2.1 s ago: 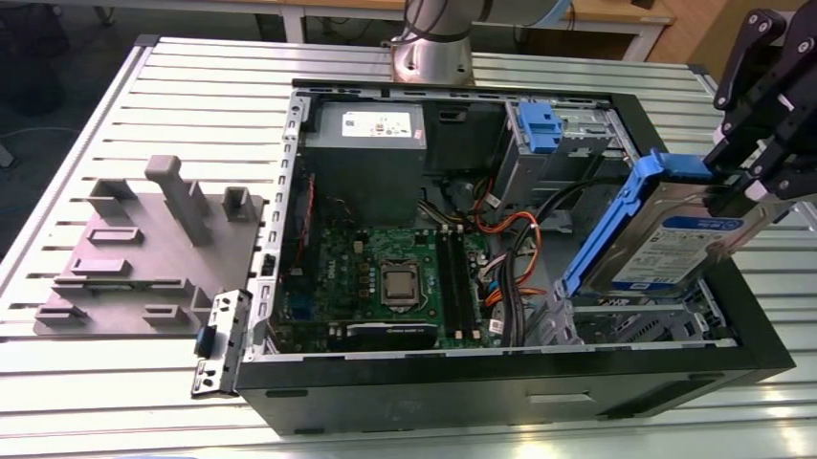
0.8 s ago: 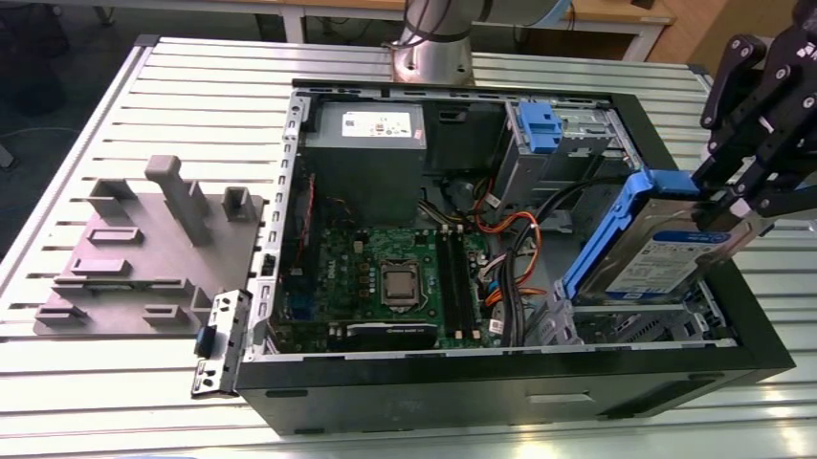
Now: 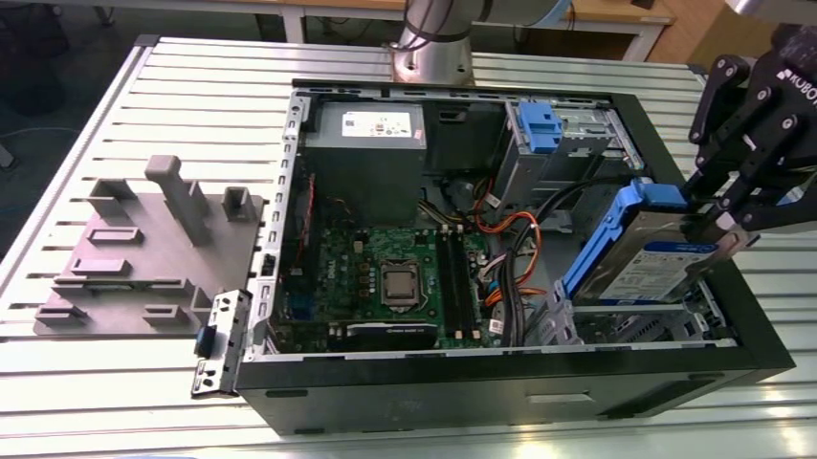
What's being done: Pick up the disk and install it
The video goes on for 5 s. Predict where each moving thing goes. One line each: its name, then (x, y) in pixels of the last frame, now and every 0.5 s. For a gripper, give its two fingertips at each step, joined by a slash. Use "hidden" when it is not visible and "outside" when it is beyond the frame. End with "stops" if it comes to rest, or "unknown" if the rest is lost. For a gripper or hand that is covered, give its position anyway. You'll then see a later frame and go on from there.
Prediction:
hard disk in blue caddy: (655, 244) (654, 244) (652, 248) (649, 252) (644, 257) (641, 260) (641, 260) (642, 259) (646, 256) (627, 283) (608, 310)
black robot gripper: (682, 200)/(691, 231) (680, 202)/(690, 233) (676, 206)/(686, 236) (671, 211)/(680, 241) (664, 217)/(673, 245) (659, 221)/(667, 249) (658, 221)/(667, 249) (659, 220)/(668, 248) (668, 215)/(677, 245) (664, 213)/(677, 248) (659, 211)/(677, 251)

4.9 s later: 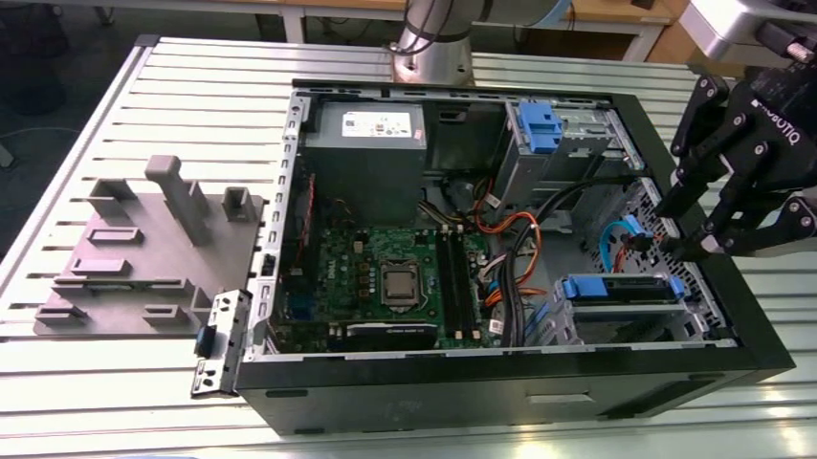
black robot gripper: (660, 210)/(678, 251) (656, 211)/(674, 252) (651, 210)/(669, 251) (645, 208)/(663, 250) (639, 210)/(657, 252) (637, 211)/(655, 253) stops

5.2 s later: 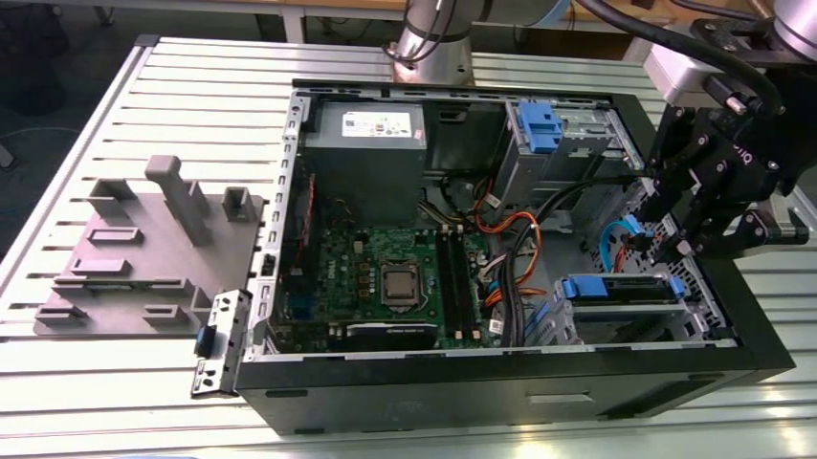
black robot gripper: (640, 217)/(657, 258) (642, 220)/(660, 261) (643, 222)/(661, 263) (643, 222)/(661, 263) (642, 222)/(659, 263) (640, 223)/(657, 264) (637, 223)/(654, 263) (633, 222)/(649, 262) (630, 224)/(647, 264) (628, 228)/(644, 266) (629, 233)/(642, 264)

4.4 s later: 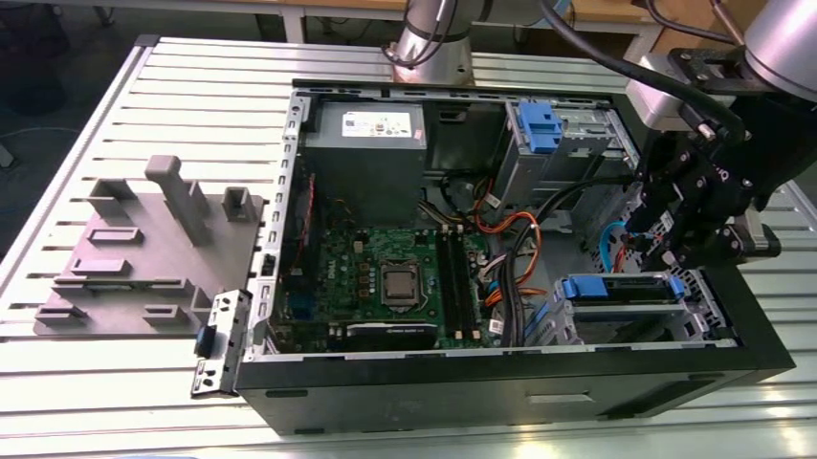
black robot gripper: (628, 227)/(645, 266) (629, 232)/(643, 264) (629, 236)/(641, 262) (630, 241)/(639, 260) (630, 245)/(637, 257) (631, 248)/(636, 257) (633, 250)/(638, 259) (632, 253)/(638, 262) (631, 255)/(636, 264) stops

